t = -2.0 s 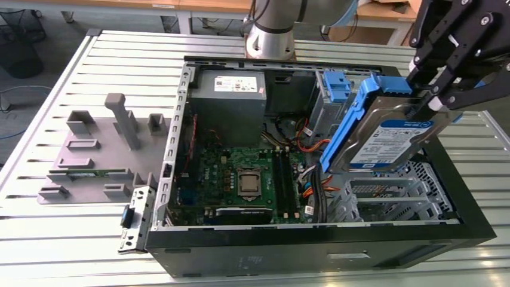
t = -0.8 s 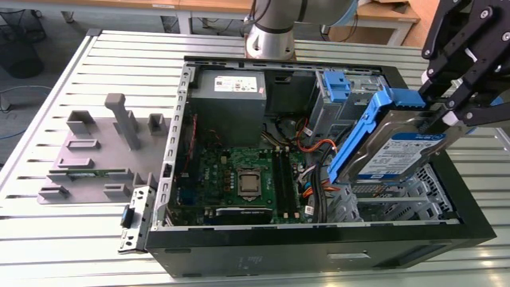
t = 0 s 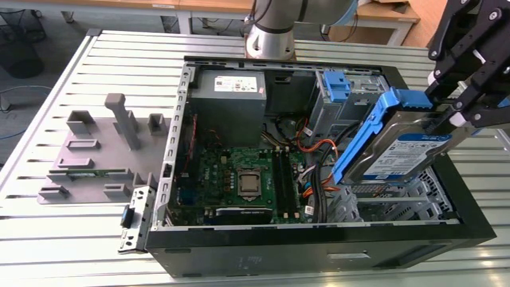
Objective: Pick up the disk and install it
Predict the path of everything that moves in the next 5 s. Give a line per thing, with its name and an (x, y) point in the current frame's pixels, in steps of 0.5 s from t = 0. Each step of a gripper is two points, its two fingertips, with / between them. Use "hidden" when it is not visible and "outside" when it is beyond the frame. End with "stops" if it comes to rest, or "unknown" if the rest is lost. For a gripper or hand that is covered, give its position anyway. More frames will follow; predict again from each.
hard disk in blue caddy: (404, 142) (415, 142) (425, 144) (430, 147) (435, 150) (432, 154) (430, 156) (429, 157) (428, 158) (427, 159) (425, 160)
gripper: (425, 109)/(435, 129) (437, 110)/(448, 130) (449, 110)/(461, 130) (455, 113)/(467, 133) (454, 118)/(466, 138) (450, 122)/(462, 142) (449, 124)/(460, 144) (447, 126)/(458, 145) stops

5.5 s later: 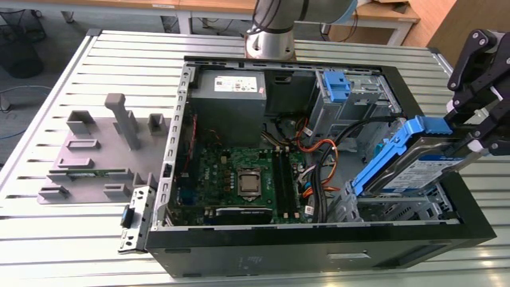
hard disk in blue caddy: (423, 162) (420, 164) (419, 164) (419, 165) (419, 165) (417, 166) (417, 167) (416, 167) stops
gripper: (443, 132)/(453, 151) (438, 136)/(448, 155) (437, 138)/(447, 157) (437, 138)/(447, 157) (436, 138)/(446, 157) (434, 140)/(443, 159) (434, 140)/(443, 159) (433, 141)/(443, 159) (432, 142)/(441, 161) stops

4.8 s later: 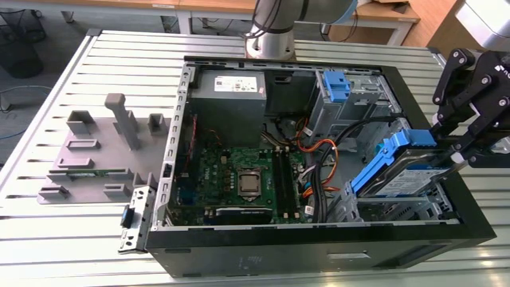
hard disk in blue caddy: (414, 169) (413, 170) (413, 170) (412, 170) (410, 172) (406, 176) (402, 179) (398, 182) (394, 185) (391, 188) (388, 191)
gripper: (430, 143)/(439, 162) (429, 144)/(438, 162) (429, 144)/(438, 162) (429, 144)/(438, 162) (427, 146)/(435, 165) (423, 151)/(431, 169) (419, 155)/(426, 173) (415, 159)/(422, 177) (411, 163)/(418, 180) (407, 166)/(414, 184) (404, 170)/(410, 187)

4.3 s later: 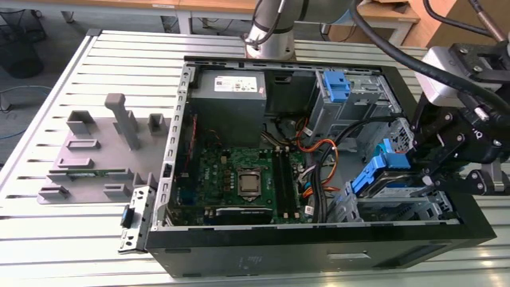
hard disk in blue caddy: (392, 187) (389, 190) (386, 192) (386, 192) (386, 192) (386, 192) (384, 194) (379, 199) (376, 203) stops
gripper: (409, 165)/(416, 183) (405, 169)/(412, 186) (403, 171)/(409, 188) (403, 171)/(409, 188) (402, 169)/(410, 191) (402, 169)/(410, 191) (402, 169)/(410, 191) (402, 169)/(410, 191) (401, 166)/(412, 193) (401, 166)/(412, 193) (399, 162)/(409, 189)

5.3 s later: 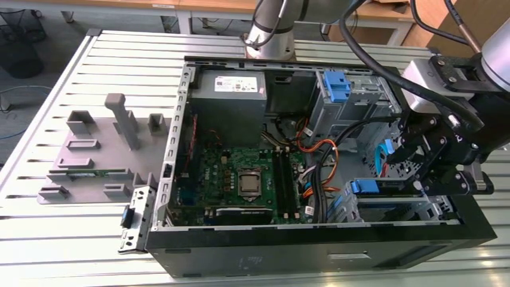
gripper: (398, 160)/(407, 187) (398, 160)/(407, 186) (398, 160)/(408, 186) (399, 159)/(409, 185) (399, 158)/(409, 184) (399, 158)/(409, 184) (398, 156)/(408, 182) (398, 154)/(407, 180) (396, 152)/(406, 177) stops

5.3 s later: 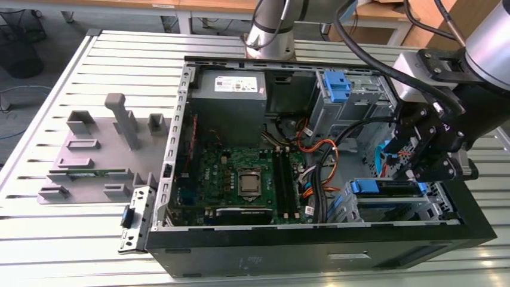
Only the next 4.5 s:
gripper: (392, 152)/(400, 176) (389, 154)/(398, 178) (389, 154)/(397, 178) (389, 154)/(397, 178) (389, 155)/(397, 178) (390, 160)/(395, 174) (392, 164)/(393, 169) stops

